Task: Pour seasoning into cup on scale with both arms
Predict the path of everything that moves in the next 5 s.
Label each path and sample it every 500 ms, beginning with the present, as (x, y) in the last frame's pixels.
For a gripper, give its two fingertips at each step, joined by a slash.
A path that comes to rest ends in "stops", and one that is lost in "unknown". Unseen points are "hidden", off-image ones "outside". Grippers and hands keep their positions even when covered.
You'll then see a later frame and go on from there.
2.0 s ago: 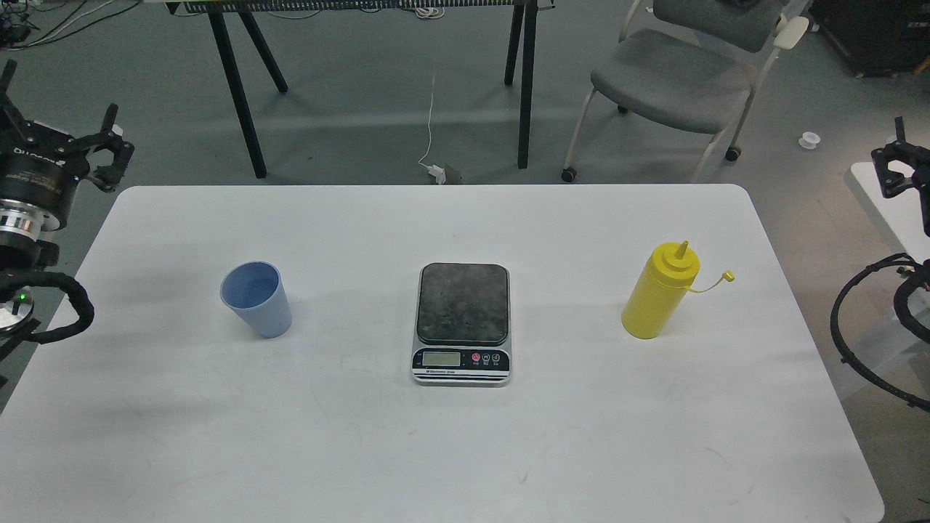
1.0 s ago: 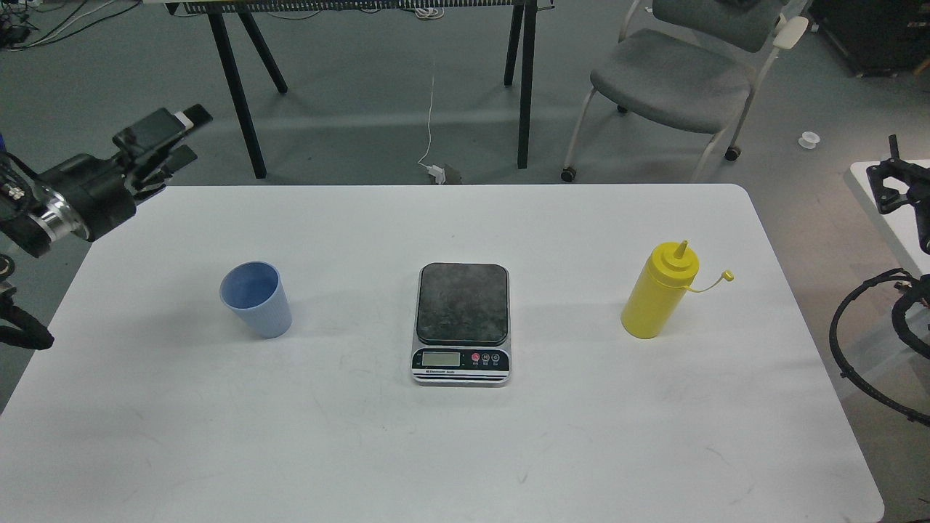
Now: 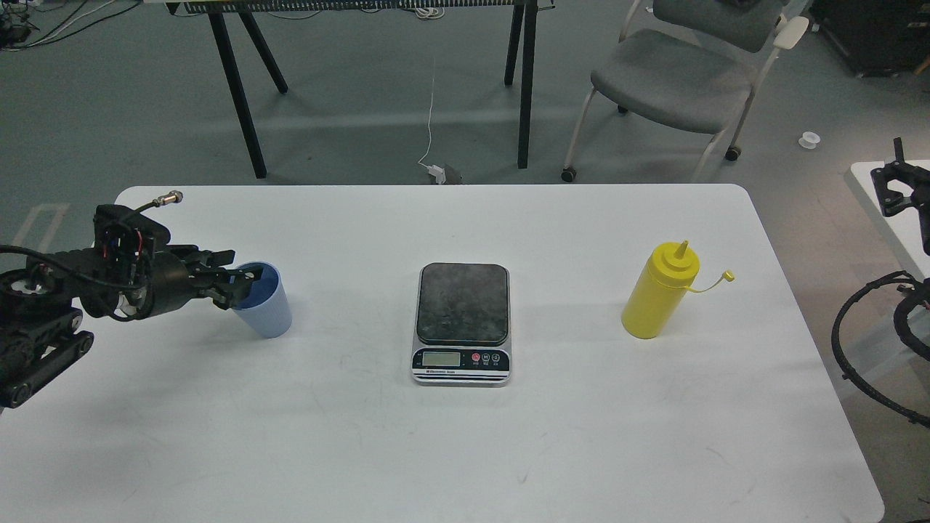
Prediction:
blue plastic cup: (260, 299) (273, 278) (366, 217) (486, 273) (478, 282) stops
robot's left gripper: (253, 269)/(246, 264) (254, 260)/(254, 260) (342, 184)/(342, 184) (476, 236)/(476, 236) (477, 252)/(460, 237) (480, 160)/(437, 158) outside/(364, 37) outside outside outside outside/(242, 4)
robot's right gripper: outside/(907, 138) outside/(914, 142) outside/(925, 140) outside outside outside (855, 267)/(780, 283) (723, 320)/(662, 331) (709, 285)/(647, 295) (690, 286)/(632, 294) (664, 270)/(630, 276)

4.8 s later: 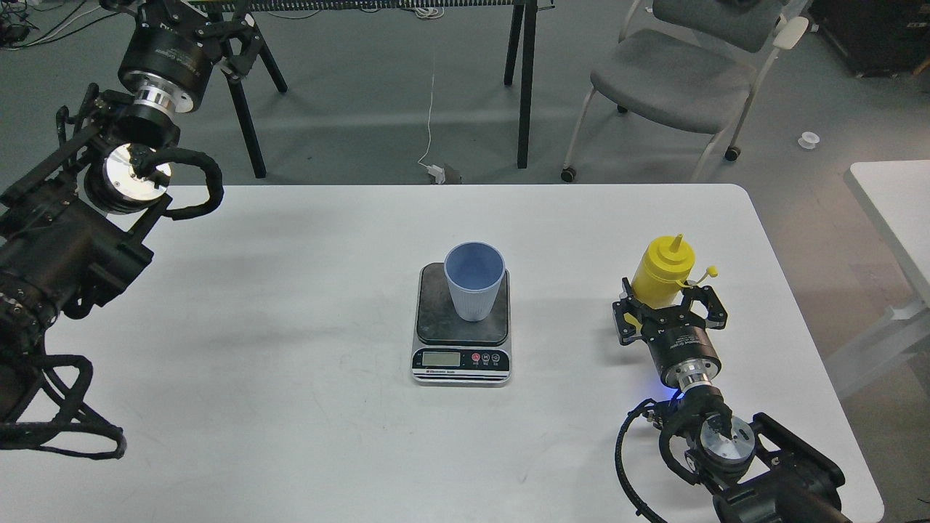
yellow squeeze bottle: (658, 282) (663, 263) (702, 108) (586, 95) (487, 167) (492, 152) (614, 83) (668, 175) (673, 253) (659, 286) (670, 302)
robot's left gripper: outside outside/(240, 4) outside/(225, 37) (145, 64)/(214, 105) (147, 68)/(215, 109) (143, 67)/(211, 108) (151, 62)/(220, 103) (150, 60)/(219, 101) (158, 65)/(226, 107) stops
robot's right gripper: (674, 271)/(632, 278) (661, 260)/(635, 265) (734, 55)/(704, 77) (556, 60)/(560, 79) (447, 167)/(466, 159) (438, 181)/(456, 169) (606, 53)/(607, 76) (701, 137)/(677, 158) (680, 253)/(653, 263) (666, 274)/(636, 285) (684, 280)/(628, 300)

